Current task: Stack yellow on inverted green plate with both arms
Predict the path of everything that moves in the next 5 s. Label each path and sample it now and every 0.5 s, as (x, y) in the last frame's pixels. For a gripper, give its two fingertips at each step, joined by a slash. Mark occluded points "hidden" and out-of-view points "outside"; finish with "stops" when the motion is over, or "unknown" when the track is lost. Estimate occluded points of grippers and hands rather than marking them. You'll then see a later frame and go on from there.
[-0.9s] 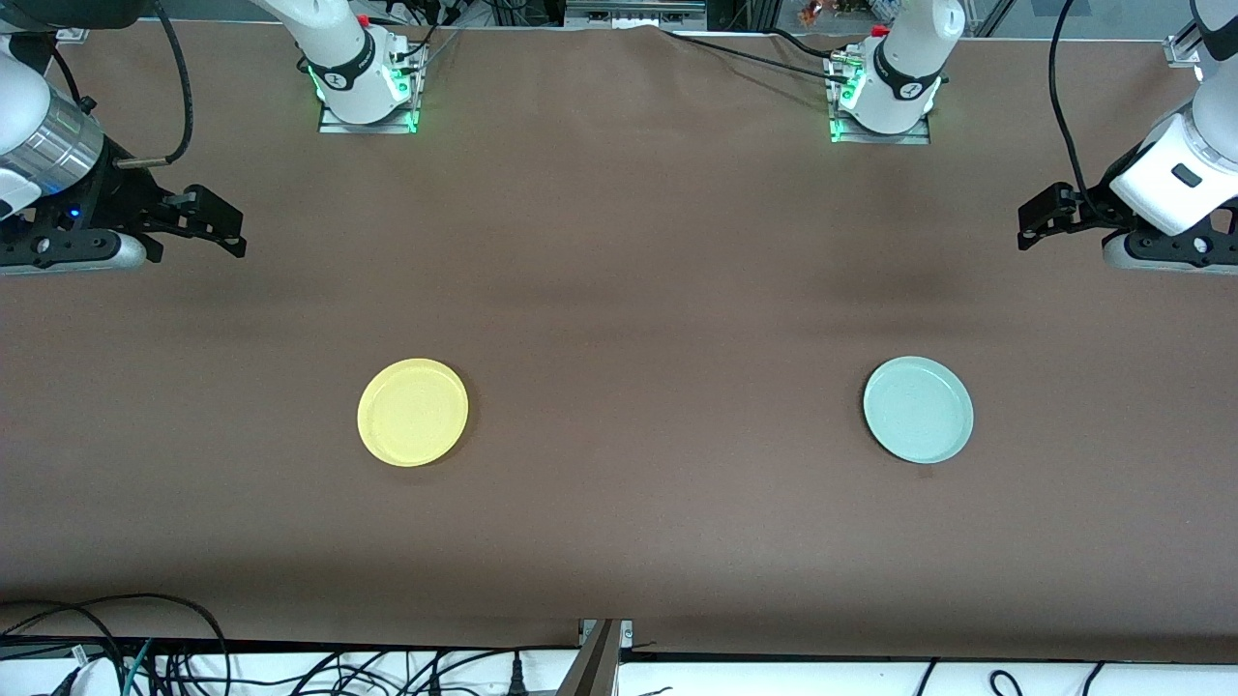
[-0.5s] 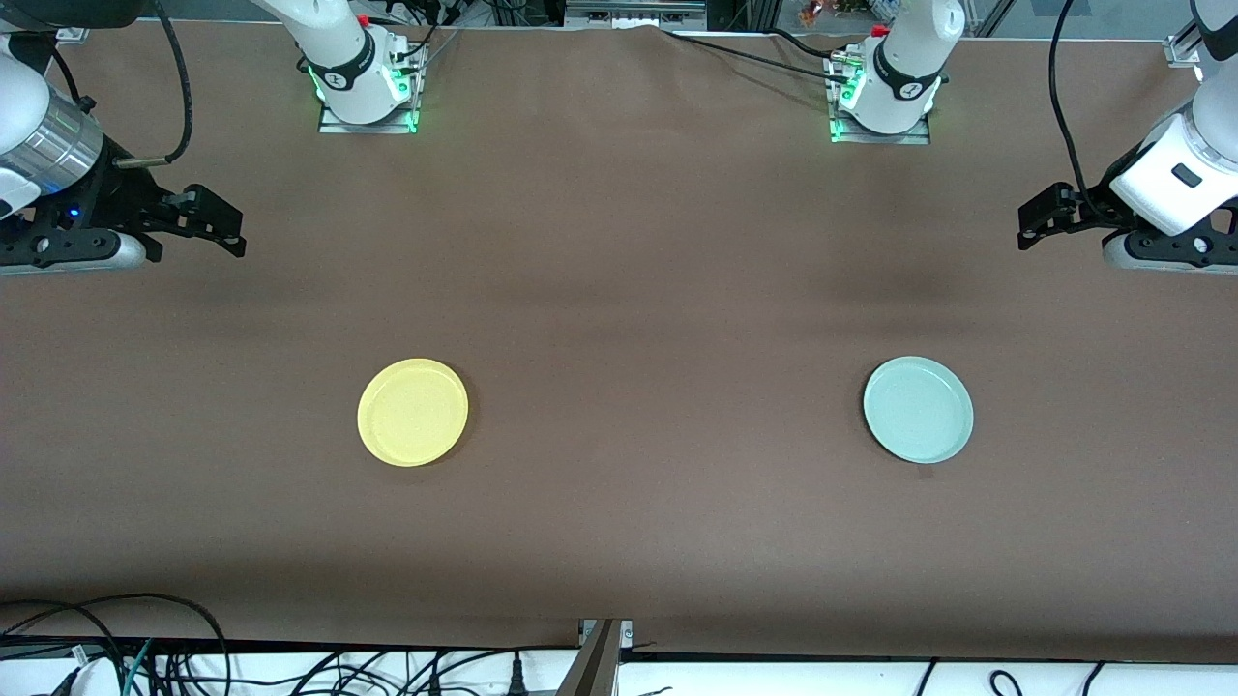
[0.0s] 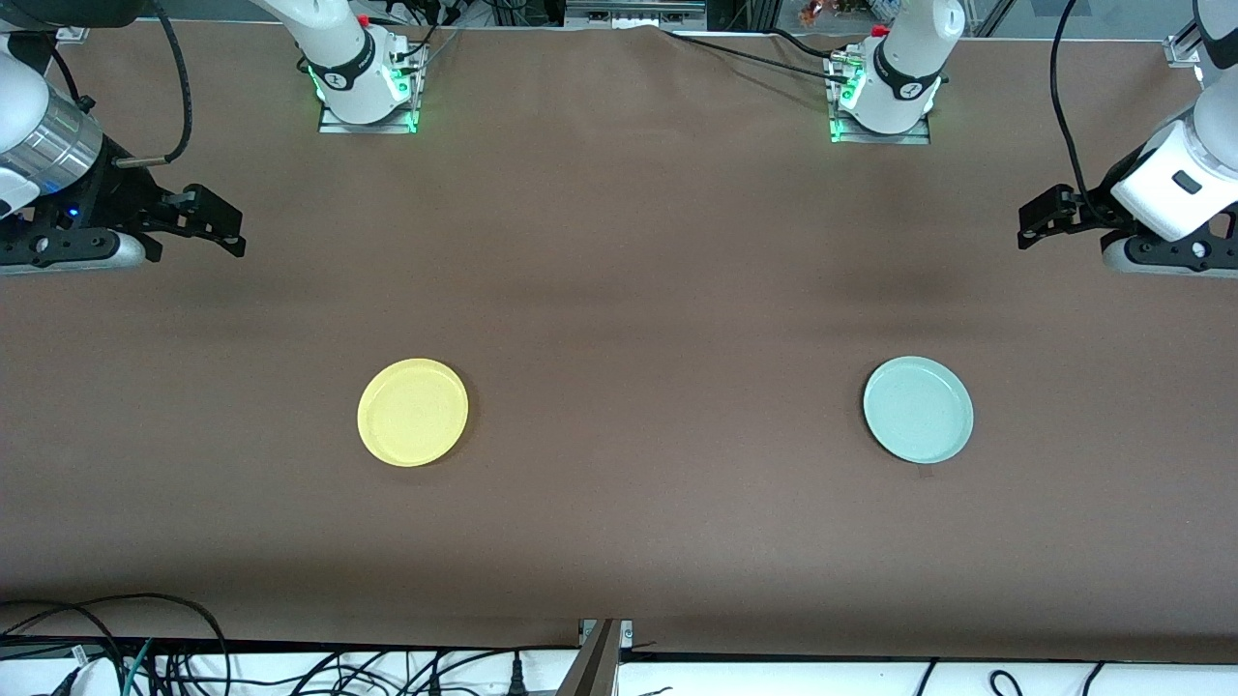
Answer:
yellow plate: (412, 412) (412, 412) (412, 412) (412, 412) (412, 412) (412, 412) (412, 412) (414, 414) (409, 423) (398, 430) (389, 433)
pale green plate: (917, 410) (917, 410) (916, 409) (914, 407) (913, 406) (891, 397) (867, 387) (826, 374) (788, 357) (771, 352) (762, 358)
robot's left gripper: (1023, 242)/(1100, 246) (978, 291)/(1043, 296) (954, 386)/(1008, 406) (937, 415)/(981, 443) (950, 431)/(962, 440) (963, 444)/(964, 445) (928, 435)/(930, 436) (844, 395)/(846, 396) (788, 359)/(789, 359) (722, 324)/(734, 330) (668, 324)/(708, 340)
robot's right gripper: (162, 256)/(239, 252) (166, 255)/(242, 251) (178, 260)/(253, 256) (196, 279)/(269, 271) (311, 408)/(367, 403) (331, 419)/(378, 415) (343, 419)/(371, 416) (355, 418)/(369, 417) (356, 427)/(358, 427) (333, 435)/(334, 435) (323, 436)/(325, 436)

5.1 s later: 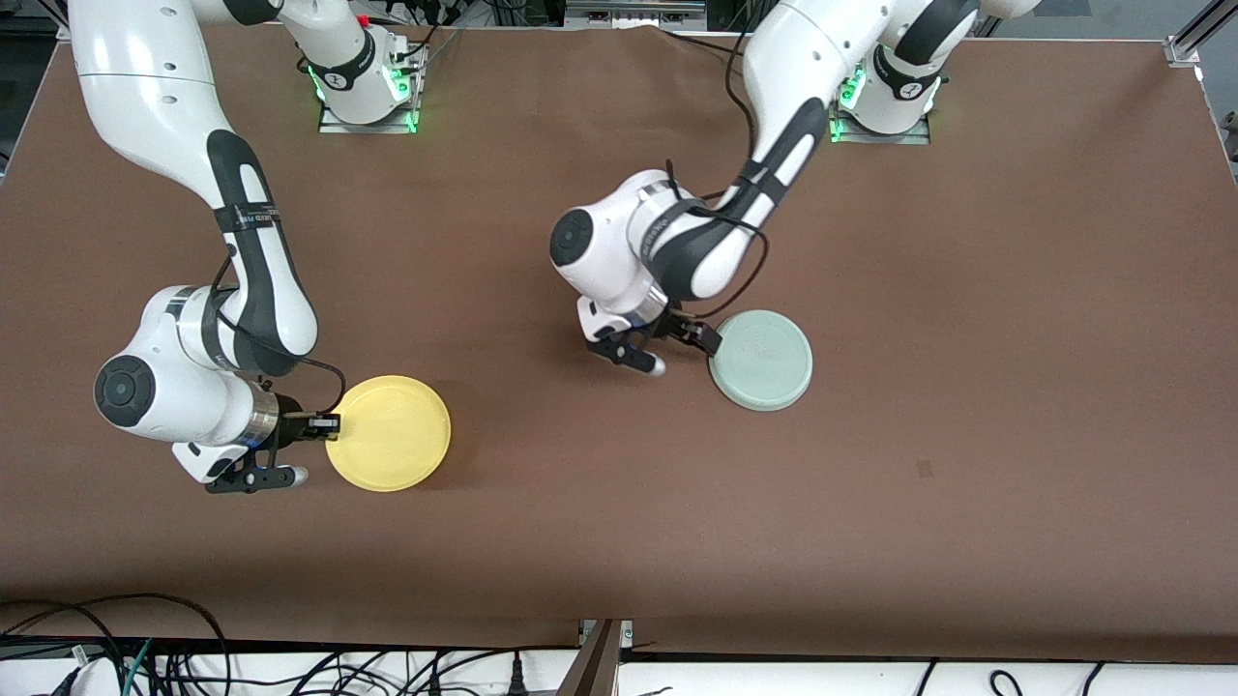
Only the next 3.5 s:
yellow plate: (387, 433) (509, 408) (631, 382) (727, 327) (751, 332) (762, 345) (764, 356) (764, 356)
robot's left gripper: (669, 334)/(713, 349) (794, 392)/(858, 406) (980, 415)/(1053, 412) (1075, 354)/(1158, 353) (1054, 299)/(1137, 297) (1055, 284)/(1137, 281) stops
robot's right gripper: (328, 435)/(330, 435) (390, 426)/(392, 426) (569, 370)/(571, 371) (678, 307)/(679, 308) (700, 312)/(702, 312) (712, 325)/(714, 325) (711, 332)/(726, 337) (603, 348)/(656, 369)

